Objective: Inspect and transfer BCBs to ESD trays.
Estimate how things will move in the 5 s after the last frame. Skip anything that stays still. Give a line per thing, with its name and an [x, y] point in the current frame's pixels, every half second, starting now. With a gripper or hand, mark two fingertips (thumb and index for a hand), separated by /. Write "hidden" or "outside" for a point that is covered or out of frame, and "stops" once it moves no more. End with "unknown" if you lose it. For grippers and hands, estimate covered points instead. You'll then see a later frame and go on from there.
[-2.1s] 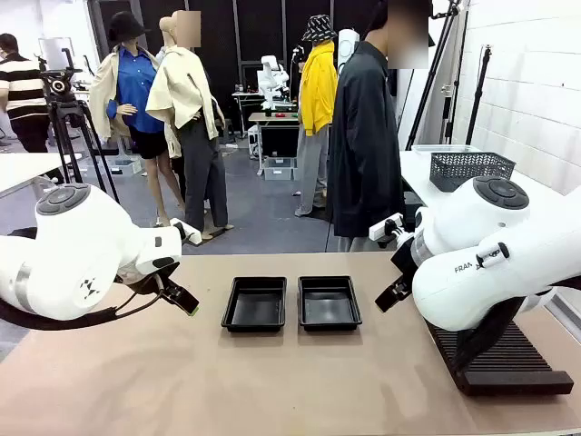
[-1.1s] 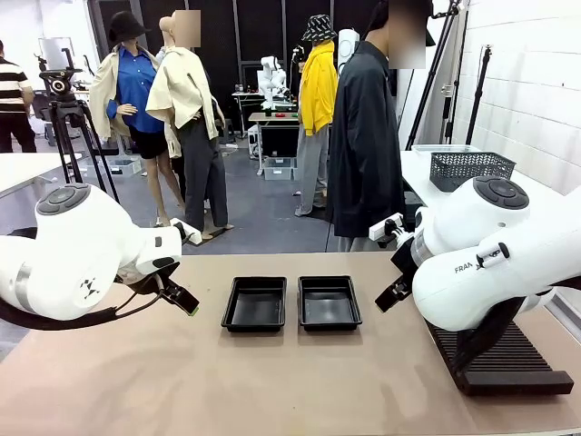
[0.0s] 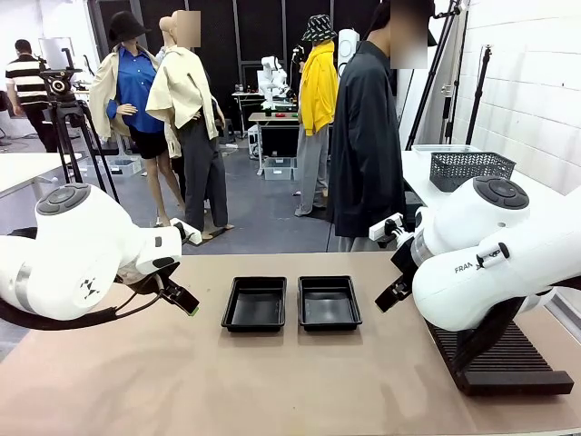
green circuit board: hidden hidden hidden hidden hidden hidden [477, 135] [467, 133] [457, 131] stops
hand on the left: outside outside [406, 209]/[404, 216] [475, 144]/[479, 151] [472, 170]/[479, 177] [477, 163]/[482, 171] [486, 133]/[482, 140] [475, 131]/[474, 137] [464, 129]/[466, 134] [458, 128]/[462, 134] [457, 128]/[461, 135]
robot's left gripper: [194, 312]/[165, 294] [196, 307]/[167, 291] [175, 267]/[150, 265] [115, 231]/[97, 249] [67, 213]/[58, 245] [58, 206]/[58, 241] stops
robot's right gripper: [409, 288]/[381, 308] [404, 279]/[375, 297] [416, 251]/[394, 257] [455, 244]/[445, 234] [498, 240]/[506, 212] [509, 247]/[524, 217] stops

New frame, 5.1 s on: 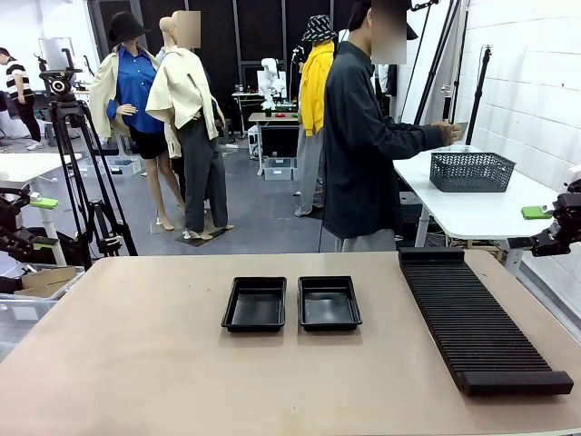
green circuit board: [456, 133] [470, 130] [465, 127] [435, 150] [396, 190] [425, 245] [462, 289] [466, 296] stops
hand on the left: [457, 128]/[460, 135] [466, 131]/[470, 136] [463, 127]/[467, 132] [424, 153]/[435, 153] [368, 200]/[389, 194] [392, 246]/[411, 249] [431, 290]/[446, 292] [424, 286]/[440, 290] [381, 249]/[394, 249] [358, 244]/[369, 247] [395, 214]/[404, 217]
hand on the right: [448, 124]/[457, 127] [460, 122]/[464, 128] [460, 120]/[463, 125] [439, 135]/[440, 144] [407, 169]/[409, 180] [408, 181]/[412, 192] [413, 185]/[417, 195] [412, 187]/[415, 197] [408, 185]/[408, 197] [409, 183]/[409, 193] outside
robot's right gripper: [509, 244]/[523, 215] [509, 244]/[523, 215] [509, 244]/[523, 215] [509, 244]/[523, 215] [509, 244]/[523, 215] [509, 244]/[523, 215] [509, 244]/[523, 215] [509, 244]/[523, 215] [509, 244]/[523, 215] [509, 244]/[523, 215] [498, 235]/[509, 208]

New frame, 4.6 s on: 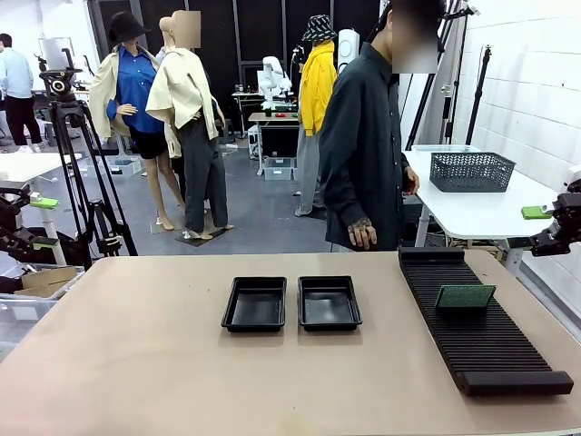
green circuit board: hidden hidden hidden hidden hidden hidden [477, 132] [477, 123] [475, 120] [473, 122] [472, 124]
hand on the left: [354, 244]/[366, 248] [405, 206]/[414, 210] [456, 168]/[462, 171] [470, 167]/[476, 172] [471, 170]/[478, 178] [477, 154]/[480, 162] [481, 133]/[482, 141] [481, 126]/[483, 134] [484, 119]/[484, 129] [485, 121]/[484, 129] [485, 126]/[485, 133]
hand on the right: [409, 183]/[409, 193] outside outside outside outside outside [453, 121]/[465, 125] [454, 121]/[466, 125] [456, 119]/[467, 123] [460, 119]/[470, 122] [465, 119]/[472, 119]
robot's right gripper: [508, 244]/[522, 215] [496, 233]/[506, 206] [484, 235]/[492, 220] [474, 244]/[485, 253] [465, 249]/[474, 271] [466, 265]/[474, 289] [467, 272]/[475, 295] [467, 278]/[474, 301] [464, 277]/[471, 300] [462, 279]/[469, 301] [462, 282]/[468, 299]

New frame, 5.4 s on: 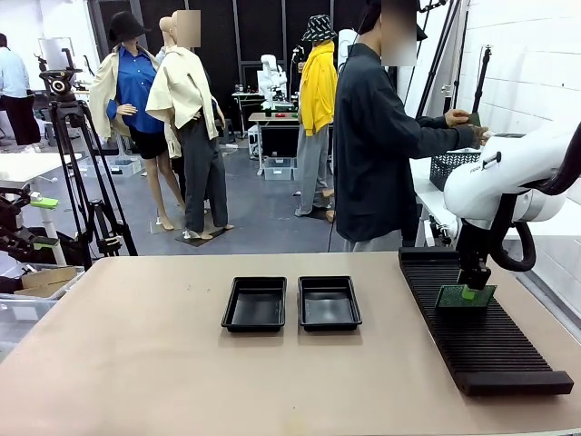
green circuit board: [466, 296] [465, 294] [465, 293] [466, 290] [472, 272] [498, 267] [542, 282] [561, 284] [563, 282] [563, 282] [554, 282]
green circuit board: [470, 124] [474, 123] [474, 123] [469, 141] [443, 193] [434, 253] [455, 284] [461, 287] stops
hand on the left: [486, 129]/[486, 138] [486, 116]/[492, 122] [485, 114]/[488, 124] [473, 133]/[470, 145] [431, 187]/[436, 193] [411, 248]/[423, 251] [433, 282]/[445, 284] [442, 272]/[456, 273] [423, 239]/[439, 237] [352, 232]/[364, 230] [326, 239]/[338, 243]
hand on the right: [468, 119]/[471, 114] [457, 121]/[465, 120] [455, 117]/[464, 118] outside outside [426, 167]/[421, 179] [424, 170]/[418, 182] [422, 169]/[418, 181] [421, 164]/[417, 175] [419, 158]/[414, 168] [420, 157]/[416, 167]
robot's right gripper: [463, 284]/[467, 298] [464, 290]/[466, 297] [465, 293]/[465, 294] [465, 292]/[465, 293] [474, 267]/[474, 268] [484, 261]/[484, 262] [569, 284]/[570, 285] [575, 282]/[576, 283] [577, 281]/[577, 282] [577, 281]/[577, 282] [572, 280]/[573, 281]

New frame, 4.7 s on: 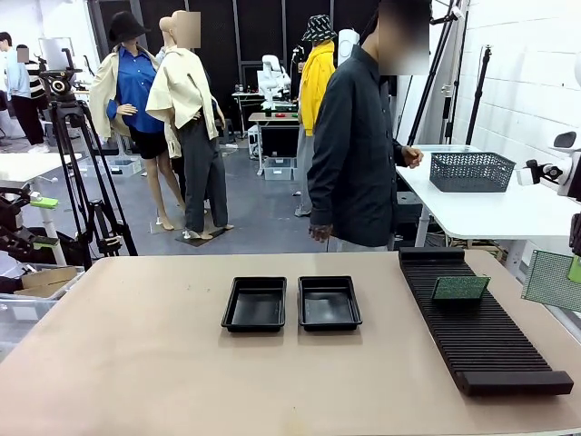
green circuit board: [563, 282] [547, 282] [468, 279] [387, 259] [325, 244] [294, 262] [271, 273] [256, 280] [250, 291] [247, 298] [247, 298]
hand on the left: [313, 237]/[324, 242] [335, 241]/[348, 243] [366, 239]/[379, 240] outside outside outside outside outside outside outside outside
robot's right gripper: [577, 281]/[577, 282] [554, 280]/[555, 280] [463, 274]/[463, 274] [382, 252]/[381, 252] [326, 241]/[325, 240] [294, 261]/[293, 260] [274, 264]/[273, 263] [260, 271]/[259, 270] [252, 285]/[251, 285] stops

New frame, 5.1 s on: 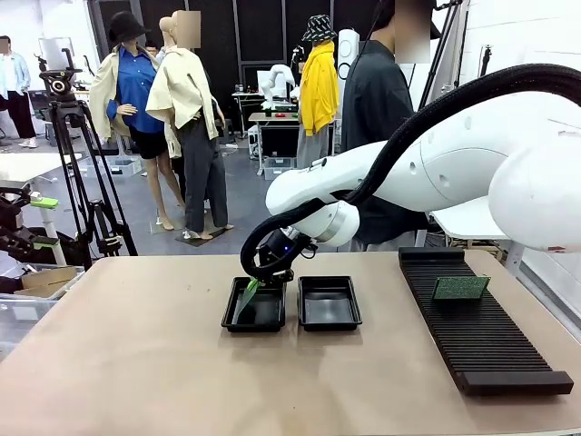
green circuit board: [247, 298] [251, 301] [258, 309] stops
hand on the left: outside outside outside outside outside outside outside outside [473, 151]/[468, 160] [448, 158]/[444, 170] [387, 216]/[382, 228]
hand on the right: outside outside outside outside outside outside outside outside [461, 142]/[468, 147] [442, 126]/[445, 134] outside
robot's right gripper: [251, 288]/[250, 287] [259, 291]/[246, 283] [282, 283]/[250, 270] [288, 280]/[252, 268] [287, 280]/[251, 268] [287, 279]/[252, 267] [310, 252]/[278, 232] [368, 252]/[343, 223] [429, 261]/[415, 224] [455, 261]/[452, 221] [456, 259]/[454, 219]

